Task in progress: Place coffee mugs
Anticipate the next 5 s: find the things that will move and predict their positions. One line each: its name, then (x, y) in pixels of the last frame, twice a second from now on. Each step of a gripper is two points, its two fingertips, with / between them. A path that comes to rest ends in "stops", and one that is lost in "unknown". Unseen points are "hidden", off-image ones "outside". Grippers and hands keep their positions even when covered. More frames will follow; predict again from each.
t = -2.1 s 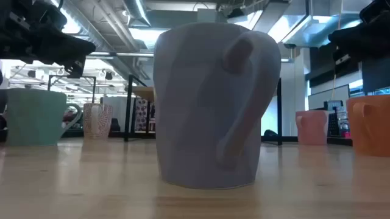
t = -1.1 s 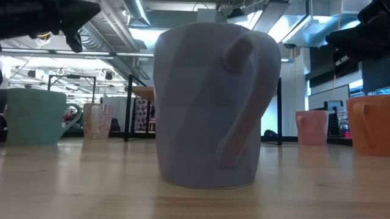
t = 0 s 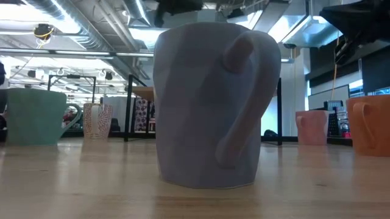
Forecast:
left gripper: (202, 5)/(195, 9) (200, 43)/(193, 47) (198, 80)/(191, 85) (194, 95)/(188, 99) (191, 100)/(190, 102) (189, 61)/(187, 63) (178, 56)/(176, 57) (167, 59)/(166, 60) (162, 61)/(162, 62) (158, 62)/(158, 63) (155, 64)/(156, 65)
right gripper: (320, 12)/(321, 14) (319, 19)/(318, 23) (317, 27)/(316, 32) (317, 29)/(315, 33) (317, 29)/(314, 35) (317, 29)/(314, 35) (317, 32)/(315, 38) (317, 34)/(315, 41) (316, 36)/(314, 42) stops

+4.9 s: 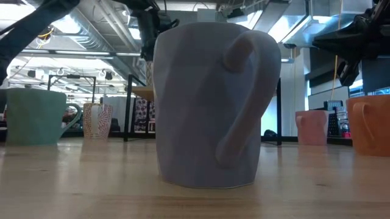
left gripper: (155, 64)/(155, 64) (155, 64)/(157, 65) (154, 61)/(156, 63) (147, 47)/(150, 49) (141, 34)/(143, 35) (132, 36)/(134, 37) (118, 62)/(120, 62) (103, 87)/(107, 88) (104, 101)/(107, 101) (107, 106)/(109, 106) (108, 110)/(108, 110)

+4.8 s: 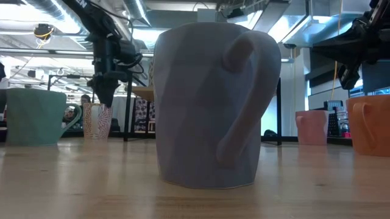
white mug with red pattern: (97, 121) (97, 121) (96, 97) (107, 66) (126, 30) (170, 35) hidden hidden hidden hidden hidden
left gripper: (108, 108)/(108, 108) (108, 113)/(107, 112) (103, 88)/(103, 87) (111, 54)/(111, 53) (129, 15)/(127, 14) (176, 19)/(173, 19) (190, 43)/(188, 43) (187, 60)/(185, 61) (189, 62)/(185, 63) (192, 62)/(186, 65) outside
right gripper: (313, 44)/(310, 51) (313, 44)/(310, 51) (313, 44)/(310, 51) (313, 45)/(310, 51) (313, 46)/(310, 51) (313, 46)/(310, 51) (314, 46)/(310, 51) (314, 46)/(310, 51) (314, 45)/(310, 51) (314, 45)/(310, 51) (300, 39)/(297, 44)

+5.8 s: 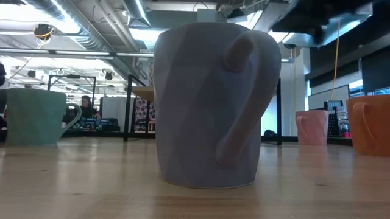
right gripper: (272, 27)/(272, 30) (218, 26)/(219, 32) (207, 49)/(208, 55) (214, 64)/(214, 69) (218, 69)/(217, 73) (220, 74)/(219, 77) (221, 80)/(220, 82) (219, 76)/(218, 78) (213, 64)/(212, 65) (210, 65)/(210, 68) (208, 57)/(208, 61)

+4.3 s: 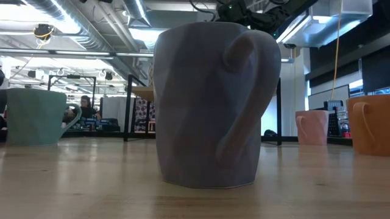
right gripper: (210, 63)/(209, 65) (210, 65)/(210, 68) (205, 46)/(206, 51) (209, 20)/(211, 26) outside outside outside outside outside outside outside

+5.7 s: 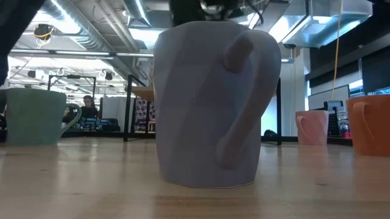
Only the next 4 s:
left gripper: (200, 76)/(193, 82) (201, 85)/(196, 89) (201, 84)/(196, 88) (200, 78)/(194, 82) outside outside outside outside outside
right gripper: outside outside outside outside (257, 19)/(258, 23) (242, 56)/(242, 62) (236, 81)/(235, 86) (233, 100)/(231, 104) (230, 114)/(228, 117)

